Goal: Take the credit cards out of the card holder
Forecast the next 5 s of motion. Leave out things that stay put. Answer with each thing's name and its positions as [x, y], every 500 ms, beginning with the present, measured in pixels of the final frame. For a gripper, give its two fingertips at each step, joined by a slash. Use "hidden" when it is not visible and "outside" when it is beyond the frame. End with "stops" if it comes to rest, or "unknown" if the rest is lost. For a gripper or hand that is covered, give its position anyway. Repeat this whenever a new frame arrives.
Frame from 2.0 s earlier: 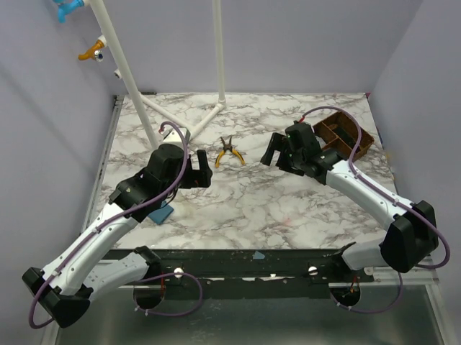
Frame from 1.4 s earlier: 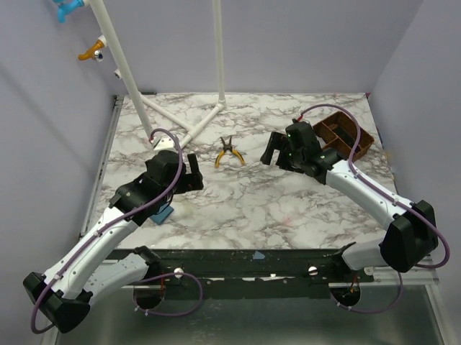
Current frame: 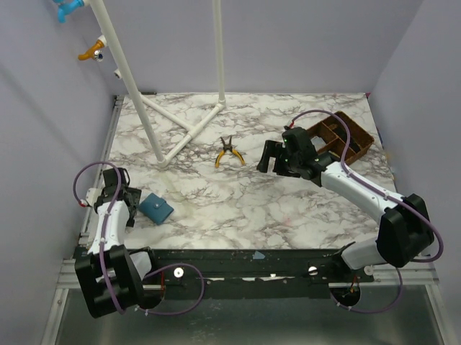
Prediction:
blue card holder: [156, 208] [162, 209] [173, 210] [186, 211] [198, 213] [217, 209] [225, 207] stops
robot's left gripper: [132, 218]/[136, 199] [141, 205]/[142, 199] [162, 206]/[164, 197] [169, 218]/[178, 200] [183, 214]/[195, 198] [210, 205]/[225, 192] [199, 201]/[216, 188] [185, 216]/[198, 207] [188, 213]/[200, 206] stops
robot's right gripper: [258, 167]/[280, 171] [259, 167]/[280, 171] [260, 171]/[282, 175] [262, 173]/[283, 178] [262, 173]/[283, 178] [262, 178]/[283, 183] [250, 193]/[272, 194] [224, 204]/[243, 201] [225, 207]/[236, 204] stops

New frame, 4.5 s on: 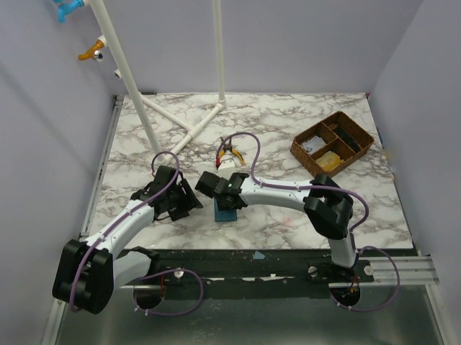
robot's left gripper: [189, 213]/[201, 206] [189, 214]/[201, 206] [189, 214]/[201, 206] [199, 212]/[206, 208] [207, 208]/[213, 205] [206, 208]/[213, 204] [203, 207]/[214, 202] [202, 207]/[214, 202] [200, 204]/[212, 199] [201, 205]/[211, 201] [205, 206]/[213, 204]
robot's right gripper: [226, 204]/[236, 202] [224, 204]/[235, 202] [226, 204]/[231, 204] [228, 205]/[228, 205] [230, 202]/[230, 202] [231, 196]/[231, 196] [232, 194]/[232, 194] [232, 192]/[232, 192] [233, 191]/[233, 191] [242, 190]/[242, 190] [268, 203]/[268, 203]

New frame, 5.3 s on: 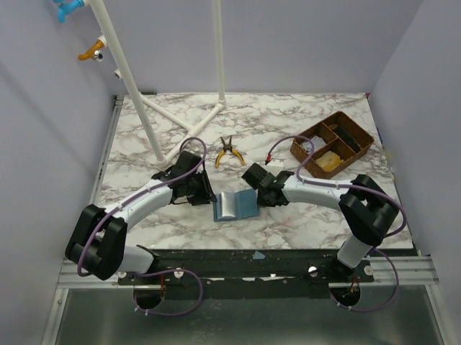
robot's left gripper: [210, 202]/[216, 200] [214, 201]/[216, 200] [220, 199]/[223, 198] [232, 196]/[233, 196] [245, 200]/[247, 200] [246, 201]/[247, 201] [244, 199]/[245, 199] [230, 199]/[232, 198] [220, 207]/[222, 207] [220, 207]/[223, 206] [224, 204]/[226, 203]
robot's right gripper: [266, 201]/[266, 201] [266, 199]/[266, 199] [265, 200]/[265, 200] [255, 182]/[268, 184] [258, 176]/[271, 179] [252, 193]/[254, 194] [250, 205]/[250, 205] [250, 207]/[250, 207] [251, 208]/[251, 208] [251, 209]/[251, 209] [243, 203]/[245, 203]

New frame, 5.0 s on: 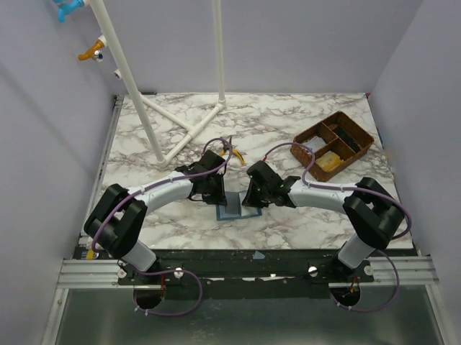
black credit card: [232, 203] [236, 202] [239, 203] [244, 203] [247, 203] stops
robot's left gripper: [224, 204]/[226, 203] [230, 201]/[232, 201] [240, 198]/[242, 198] [246, 200]/[253, 199] [246, 200]/[255, 199] [233, 201]/[242, 199] [231, 202]/[240, 200] [233, 202]/[240, 200] [239, 200]/[245, 199] stops
robot's right gripper: [243, 203]/[245, 203] [243, 203]/[247, 204] [248, 199]/[253, 201] [257, 193]/[264, 195] [259, 196]/[265, 198] [248, 192]/[253, 193] [250, 198]/[252, 198] [256, 204]/[256, 204] stops

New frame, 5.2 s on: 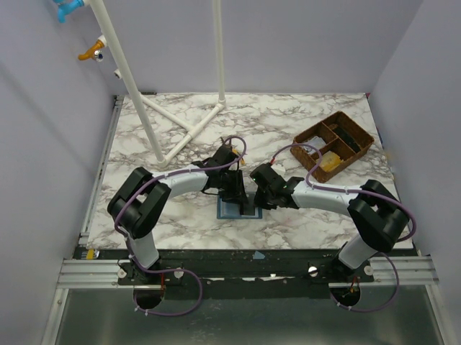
black credit card: [248, 204] [246, 203] [244, 203] [242, 202] [239, 202] [234, 202] [230, 202] [228, 198] [233, 189] [244, 178] [247, 175]
robot's left gripper: [241, 203]/[247, 201] [240, 202]/[243, 201] [243, 205]/[243, 204] [240, 203]/[240, 203] [236, 203]/[236, 203] [232, 203]/[232, 203] [228, 202]/[228, 202] [225, 200]/[225, 200] [228, 189]/[228, 189] [241, 177]/[241, 177] [243, 176]/[243, 176]
robot's right gripper: [254, 206]/[254, 206] [252, 206]/[252, 206] [252, 205]/[252, 205] [250, 204]/[250, 204] [249, 203]/[249, 203] [250, 202]/[250, 202] [250, 202]/[250, 202] [253, 203]/[253, 203] [240, 177]/[260, 182] [241, 171]/[252, 174] [246, 173]/[247, 174]

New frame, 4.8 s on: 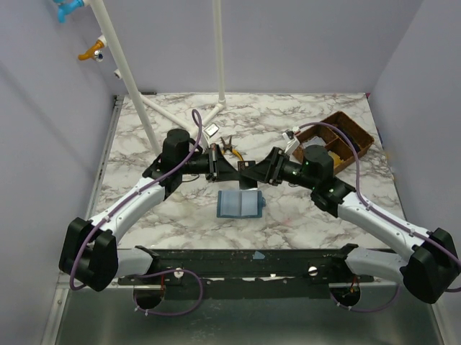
black credit card: [247, 175] [247, 175] [254, 163] [302, 139] [323, 130] [333, 128] [340, 130] [344, 133] [346, 134] [346, 136] hidden
robot's left gripper: [243, 176]/[243, 176] [240, 179]/[244, 176] [222, 180]/[238, 176] [215, 181]/[234, 179] [213, 179]/[232, 178] [211, 174]/[231, 171] [200, 170]/[221, 164] [198, 152]/[219, 144] [200, 144]/[222, 137] [200, 146]/[221, 139] [197, 157]/[219, 150]
robot's right gripper: [243, 173]/[247, 174] [247, 172]/[247, 172] [255, 161]/[255, 161] [305, 136]/[305, 136] [330, 124]/[330, 124] [333, 126]/[333, 126] [340, 128]/[340, 128] [350, 127]/[350, 127] [352, 128]/[352, 128] [349, 115]/[357, 132] [331, 113]/[345, 131]

